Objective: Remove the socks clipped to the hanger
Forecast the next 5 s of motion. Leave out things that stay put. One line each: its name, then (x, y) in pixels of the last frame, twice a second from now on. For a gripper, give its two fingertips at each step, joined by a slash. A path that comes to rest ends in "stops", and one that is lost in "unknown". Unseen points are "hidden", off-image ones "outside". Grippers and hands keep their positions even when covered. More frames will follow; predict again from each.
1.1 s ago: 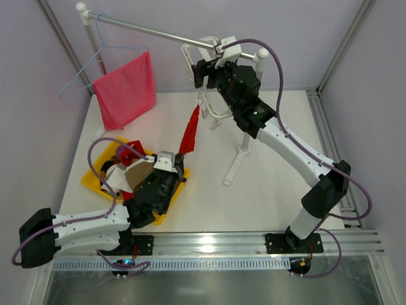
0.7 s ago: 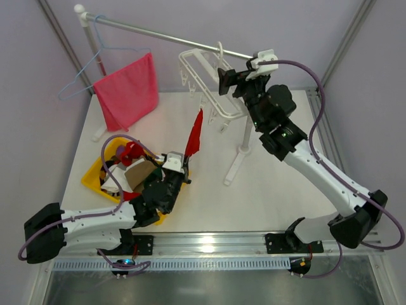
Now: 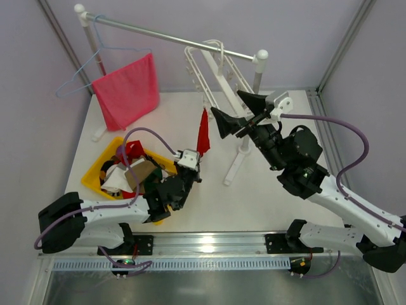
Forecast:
red sock: (203, 135) (206, 135) (207, 138) (208, 138) (209, 138) (209, 139) (209, 150) (199, 154) (169, 148) (140, 149) (132, 154)
white clip hanger: (220, 79) (226, 81) (226, 82) (223, 81) (221, 81) (221, 81) (229, 81) (230, 82) (229, 81) (229, 81) (233, 80)
robot's left gripper: (200, 154)/(200, 154) (202, 155)/(202, 155) (204, 155)/(204, 156) (206, 157)/(206, 157) (207, 158)/(207, 158) (207, 158)/(207, 158) (207, 158)/(207, 158) (207, 159)/(207, 159) (177, 148)/(177, 148) (129, 147)/(129, 147) (130, 161)/(130, 161)
robot's right gripper: (213, 106)/(238, 90) (181, 135)/(199, 115) (180, 126)/(202, 114) (191, 120)/(216, 113) (197, 113)/(223, 107) (201, 106)/(225, 103) (214, 100)/(218, 99) (206, 100)/(224, 98) (199, 110)/(227, 104) (200, 114)/(227, 107) (208, 113)/(235, 106)

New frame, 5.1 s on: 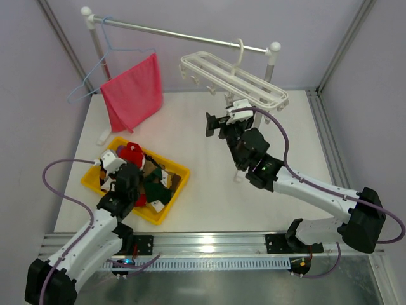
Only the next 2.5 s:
robot's left gripper: (131, 163)/(132, 163) (120, 169)/(138, 155) (114, 173)/(132, 158) (121, 154)/(142, 144) (126, 143)/(148, 135) (126, 143)/(148, 135)
robot's right gripper: (208, 112)/(235, 106) (207, 113)/(234, 107) (202, 117)/(228, 109) (190, 127)/(213, 117) stops

